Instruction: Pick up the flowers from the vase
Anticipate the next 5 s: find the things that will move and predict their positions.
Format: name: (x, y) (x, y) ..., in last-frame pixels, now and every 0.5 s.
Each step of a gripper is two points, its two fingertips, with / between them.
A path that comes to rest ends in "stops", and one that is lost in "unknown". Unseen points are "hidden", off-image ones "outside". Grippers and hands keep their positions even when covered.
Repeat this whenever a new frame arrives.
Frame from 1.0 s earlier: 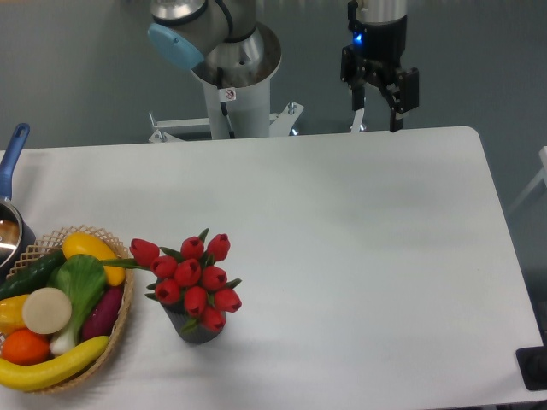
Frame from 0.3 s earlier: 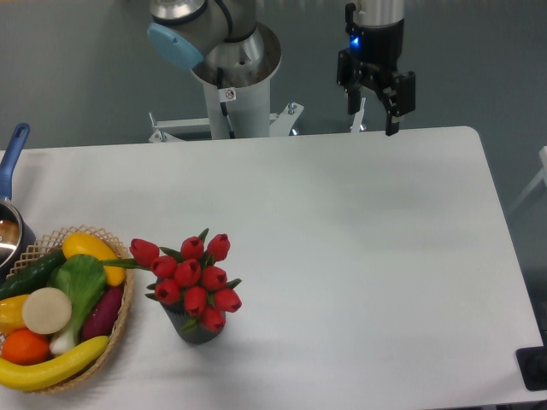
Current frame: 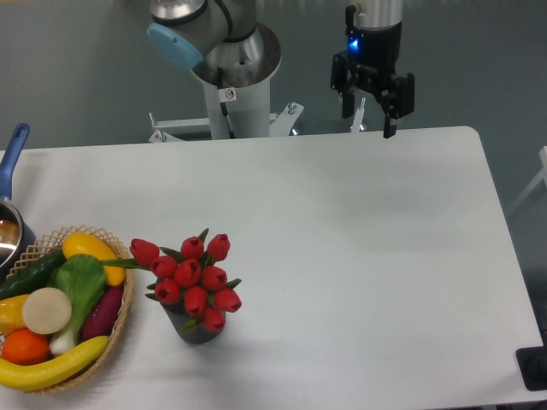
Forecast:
bouquet of red tulips: (191, 281) (191, 281) (191, 281) (191, 281) (191, 281) (191, 281) (191, 281) (191, 281) (187, 278) (180, 270) (179, 268)
gripper: (387, 135)/(348, 117) (374, 146)/(333, 129) (340, 186)/(295, 164) (290, 228)/(250, 195) (261, 252)/(223, 213) (232, 277)/(199, 234) (216, 292)/(186, 249) (206, 300)/(179, 255) (197, 302)/(174, 264) (190, 296)/(176, 272) (190, 294)/(176, 272)

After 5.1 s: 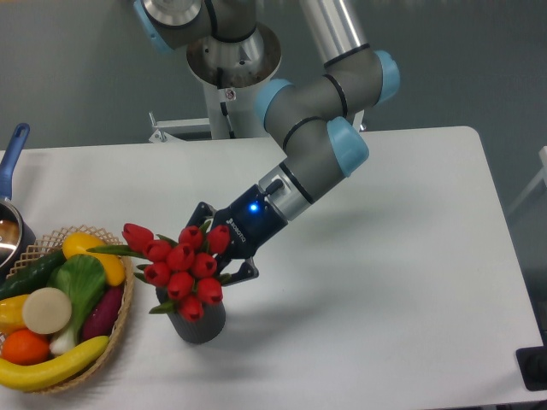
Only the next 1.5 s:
bouquet of red tulips: (179, 267) (174, 250) (171, 237) (190, 222)
gripper: (189, 291)/(175, 269) (184, 274)/(167, 251) (181, 264)/(162, 241) (201, 257)/(178, 234)

